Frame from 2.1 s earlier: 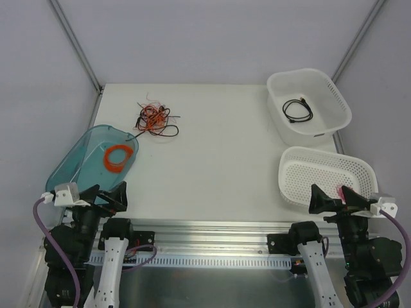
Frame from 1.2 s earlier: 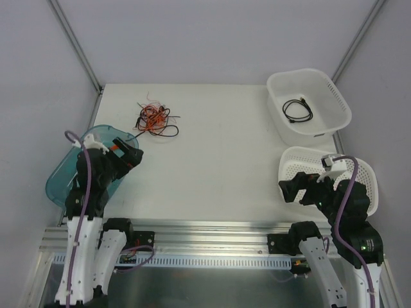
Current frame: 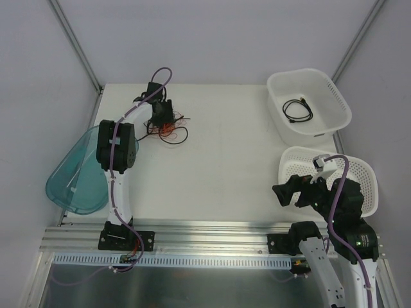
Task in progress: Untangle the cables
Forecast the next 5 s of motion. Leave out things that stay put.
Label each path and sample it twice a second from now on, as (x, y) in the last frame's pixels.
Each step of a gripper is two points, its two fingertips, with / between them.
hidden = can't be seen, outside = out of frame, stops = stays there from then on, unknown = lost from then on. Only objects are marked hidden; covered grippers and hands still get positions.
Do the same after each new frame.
tangle of black, orange and pink cables: (166, 127) (194, 165) (198, 175) (203, 184) (205, 190) (205, 189) (205, 188) (205, 185) (211, 183) (219, 185) (220, 185)
thin orange wire: (166, 126) (195, 166) (199, 175) (204, 184) (206, 189) (205, 189) (200, 181) (188, 163) (169, 154) (175, 181) (179, 186)
thin orange wire: (167, 128) (196, 167) (201, 176) (205, 185) (207, 190) (207, 189) (205, 187) (204, 181) (211, 178) (220, 181) (220, 181)
robot's left gripper: (166, 125)/(174, 124) (197, 163)/(198, 163) (204, 188)/(218, 184) (192, 183)/(210, 179) (201, 181)/(213, 180) (210, 182)/(211, 182) (205, 168)/(205, 168) (162, 112)/(163, 112) (103, 85)/(104, 85) (160, 141)/(161, 141) (170, 155)/(170, 155)
robot's right gripper: (274, 186)/(295, 182) (266, 188)/(284, 183) (250, 193)/(268, 191) (238, 184)/(257, 185) (232, 181)/(251, 184) (224, 181)/(242, 185) (224, 186)/(227, 186) (232, 187)/(232, 188) (242, 188)/(243, 188) (243, 178)/(256, 179) (205, 191)/(217, 180)

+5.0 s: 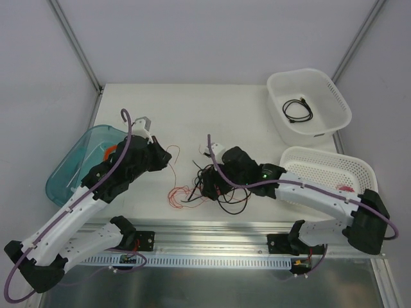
tangle of black, orange and pink cables: (220, 185) (220, 185) (220, 185) (220, 185) (220, 185) (220, 185) (225, 183) (238, 182) stops
thin orange wire: (179, 187) (179, 186) (178, 185) (177, 184) (175, 167) (168, 166) (179, 176) (176, 170) (178, 181) (181, 188) (180, 189)
thin orange wire: (220, 181) (220, 181) (220, 181) (220, 181) (220, 181) (222, 181) (236, 177) (249, 174) (241, 182) stops
robot's left gripper: (170, 155)/(170, 155) (168, 157)/(168, 157) (164, 156)/(165, 155) (157, 150)/(157, 150) (117, 121)/(117, 121) (119, 121)/(119, 121) (129, 154)/(129, 153) (108, 132)/(109, 132) (150, 155)/(151, 155) (150, 161)/(151, 160) (150, 164)/(150, 164)
robot's right gripper: (202, 193)/(214, 182) (178, 206)/(185, 197) (175, 208)/(182, 200) (179, 205)/(179, 205) (202, 188)/(202, 188) (245, 175)/(245, 175) (273, 169)/(273, 169) (270, 156)/(271, 156) (237, 177)/(249, 171) (210, 184)/(218, 176) (205, 191)/(208, 188)

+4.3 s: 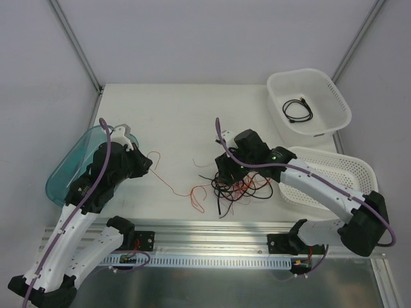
thin orange wire: (182, 188) (180, 189) (179, 189) (176, 188) (173, 186) (173, 185) (172, 183) (146, 185) (134, 188) (149, 166) (152, 150)
thin orange wire: (243, 184) (243, 184) (244, 183) (244, 183) (244, 184) (244, 184) (244, 184) (249, 172) (248, 174) (241, 181) (241, 183)
robot's left gripper: (151, 161)/(151, 160) (151, 165)/(151, 164) (145, 164)/(146, 163) (134, 168)/(135, 168) (133, 162)/(133, 162) (132, 162)/(132, 162) (130, 163)/(130, 163) (116, 169)/(117, 169) (114, 164)/(115, 163) (126, 131)/(127, 131) (145, 122)/(145, 122)
robot's right gripper: (219, 180)/(229, 172) (205, 193)/(212, 186) (209, 186)/(209, 186) (227, 154)/(230, 151) (204, 186)/(209, 178) (201, 189)/(204, 185) (204, 188)/(204, 188) (237, 157)/(237, 157) (257, 146)/(258, 145) (239, 175)/(254, 169) (215, 177)/(228, 169)

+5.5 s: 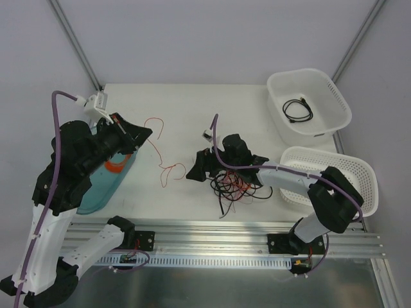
thin orange wire: (163, 155) (162, 159) (162, 155) (164, 154) (171, 163) (196, 180) (206, 182) (208, 183) stops
robot's left gripper: (151, 129)/(151, 129) (153, 129)/(153, 129) (148, 129)/(148, 128) (134, 128)/(135, 128) (145, 140)/(146, 140) (148, 162)/(164, 159) (180, 165)/(192, 173) (190, 164)/(198, 174) (198, 167)/(199, 169) stops
robot's right gripper: (186, 176)/(196, 170) (174, 175)/(181, 169) (180, 176)/(180, 176) (194, 174)/(194, 174) (197, 172)/(197, 172) (209, 168)/(209, 168) (210, 168)/(210, 168) (208, 172)/(208, 172) (206, 172)/(206, 172) (208, 172)/(213, 168) (220, 169)/(227, 163)

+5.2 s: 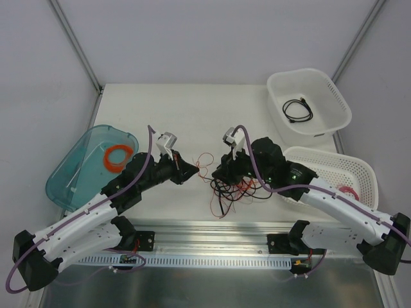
thin orange wire: (211, 182) (211, 182) (211, 182) (210, 181) (208, 180) (205, 178) (198, 170) (188, 161) (148, 121) (115, 111) hidden
robot's left gripper: (198, 168)/(199, 168) (200, 169)/(200, 169) (201, 172)/(202, 172) (202, 170)/(202, 170) (202, 169)/(202, 169) (190, 154)/(190, 154) (176, 154)/(176, 154) (166, 147)/(167, 147) (125, 95)/(125, 95) (76, 70)/(76, 70) (63, 113)/(63, 113)
robot's right gripper: (212, 174)/(217, 168) (202, 174)/(206, 168) (202, 173)/(206, 166) (200, 173)/(203, 166) (199, 172)/(199, 172) (208, 179)/(208, 179) (224, 168)/(224, 168) (225, 175)/(236, 173) (232, 179)/(253, 173) (238, 184)/(258, 177) (240, 188)/(261, 180)

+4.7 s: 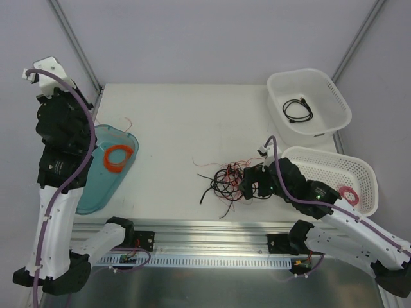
thin orange wire: (106, 122) hidden hidden hidden hidden hidden hidden hidden hidden hidden (87, 182)
thin orange wire: (242, 178) (242, 178) (242, 178) (242, 178) (242, 178) (242, 178) (240, 176) (239, 168) (239, 141) (218, 158) (207, 184)
robot's left gripper: (65, 84)/(66, 84) (63, 138)/(63, 138) (71, 165)/(86, 154) (114, 154)/(136, 148) (137, 160)/(157, 160) (137, 160)/(157, 160) (137, 160)/(158, 161) (137, 160)/(158, 161) (138, 160)/(158, 161) (144, 159)/(163, 162) (163, 173)/(178, 177)
robot's right gripper: (239, 186)/(260, 179) (240, 188)/(261, 181) (242, 188)/(263, 181) (253, 178)/(273, 176) (259, 177)/(272, 179) (257, 177)/(266, 181) (257, 176)/(257, 176) (243, 144)/(243, 144) (250, 84)/(250, 84) (208, 135)/(208, 135) (189, 173)/(189, 173)

